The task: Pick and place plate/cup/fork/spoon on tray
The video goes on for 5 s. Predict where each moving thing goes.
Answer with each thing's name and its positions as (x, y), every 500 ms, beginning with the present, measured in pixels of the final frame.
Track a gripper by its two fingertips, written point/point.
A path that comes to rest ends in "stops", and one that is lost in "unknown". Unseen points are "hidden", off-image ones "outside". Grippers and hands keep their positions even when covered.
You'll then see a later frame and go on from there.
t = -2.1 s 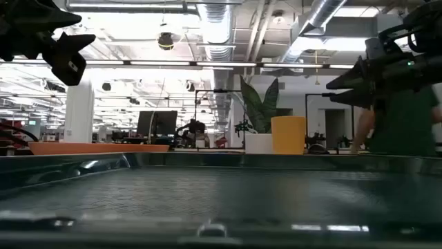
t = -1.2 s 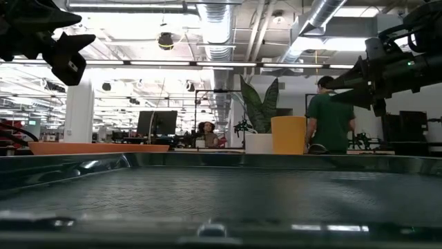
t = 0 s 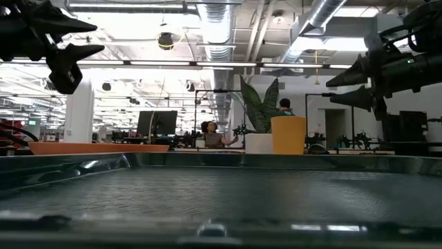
yellow cup: (289, 136) (289, 136) (289, 136) (289, 136) (292, 126) (297, 110) (332, 95) (378, 102) (399, 122) (402, 131) (401, 131)
robot's left gripper: (103, 50)/(97, 34) (109, 30)/(106, 13) outside outside (114, 4)/outside (113, 6)/outside (113, 7)/outside (112, 7)/outside stops
robot's right gripper: (326, 84)/(331, 100) (323, 61)/(325, 83) (315, 41)/(325, 57) (293, 91)/(308, 99) (292, 121)/(306, 125) (299, 120)/(300, 120) (326, 77)/(326, 77) (396, 92)/(396, 92) (406, 118)/(406, 118) (396, 119)/(397, 119) (402, 119)/(404, 120)

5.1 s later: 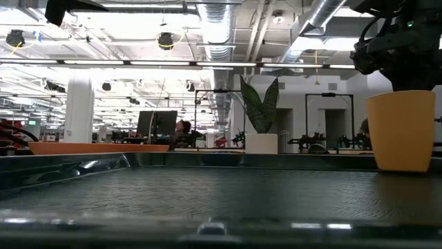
robot's left gripper: (111, 10)/outside (111, 10)/outside (118, 14)/outside (77, 96)/(99, 91) (97, 131)/(119, 132) (104, 145)/(127, 145) (103, 146)/(126, 146) (95, 164)/(121, 161) (102, 163)/(110, 162) (107, 153)/(110, 153) (141, 108)/(143, 106)
robot's right gripper: (402, 119)/(404, 120) (400, 118)/(405, 120) (370, 75)/(382, 89) (358, 53)/(370, 69) (354, 56)/(366, 72) (352, 58)/(363, 72) (352, 58)/(362, 72) (350, 59)/(360, 72) (350, 59)/(359, 72) (347, 59)/(357, 72) (346, 60)/(355, 72)

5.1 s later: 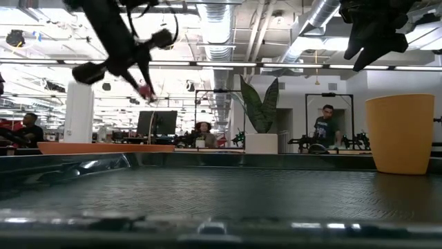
fork with red handle: (147, 93) (159, 113) (171, 133) (182, 153) (112, 155) (124, 156) (130, 185) (131, 185) (137, 186) stops
robot's left gripper: (149, 96)/(152, 95) (186, 92)/(191, 90) (205, 119)/(213, 116) (187, 164)/(197, 162) (134, 172)/(147, 170) (141, 171)/(155, 169) (143, 191)/(158, 189) (142, 192)/(168, 187) (144, 160)/(186, 149) (221, 94)/(243, 83) (224, 116)/(236, 112)

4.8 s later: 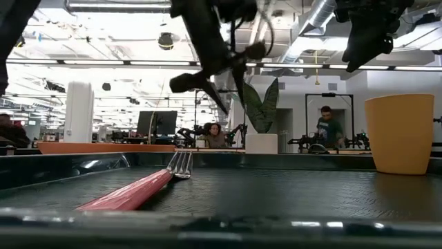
robot's left gripper: (228, 113)/(242, 108) (235, 132)/(247, 128) (235, 154)/(247, 151) (230, 166)/(242, 165) (238, 159)/(238, 159) (250, 138)/(250, 138) (247, 139)/(262, 140) (240, 162)/(256, 162) (242, 170)/(244, 170) (254, 145)/(255, 145) (267, 120)/(268, 120)
robot's right gripper: (343, 62)/(348, 72) (340, 64)/(347, 74) (336, 70)/(345, 78) (336, 71)/(344, 78) (336, 71)/(344, 78) (336, 71)/(344, 78) (336, 71)/(344, 78) (336, 71)/(344, 78) (336, 71)/(344, 78) (333, 69)/(341, 77) (328, 66)/(335, 74)

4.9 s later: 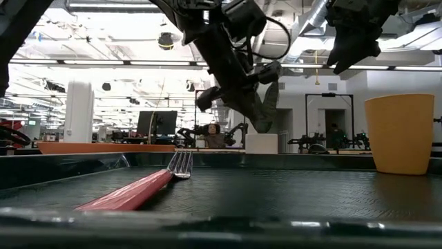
spoon with yellow handle: hidden hidden hidden hidden hidden (262, 151) (256, 127) (250, 51) (154, 30) (90, 68) (85, 111)
robot's left gripper: (258, 119)/(258, 119) (283, 140)/(296, 139) (275, 162)/(287, 164) (269, 182)/(273, 182) (272, 173)/(273, 173) (270, 158)/(270, 158) (268, 128)/(269, 128) (270, 61)/(270, 61) (169, 32)/(169, 32) (128, 95)/(128, 94) (134, 137)/(134, 137)
robot's right gripper: (328, 66)/(335, 74) (332, 67)/(338, 75) (333, 68)/(339, 76) (332, 68)/(339, 76) (332, 68)/(339, 76) (332, 67)/(339, 75) (336, 56)/(343, 65) (339, 50)/(346, 60) (338, 48)/(345, 59) stops

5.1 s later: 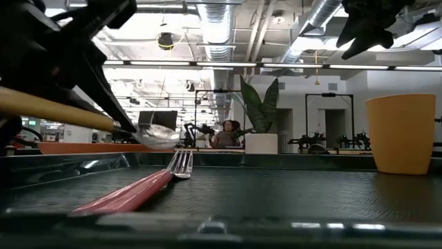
spoon with yellow handle: (86, 120) (83, 143) (81, 166) (79, 176) stops
robot's left gripper: (133, 136)/(133, 136) (116, 152)/(116, 152) (118, 160)/(120, 158) (114, 161)/(121, 155) (63, 147)/(63, 147) (68, 121)/(68, 121) (51, 138)/(51, 138) (23, 146)/(23, 146) outside outside outside

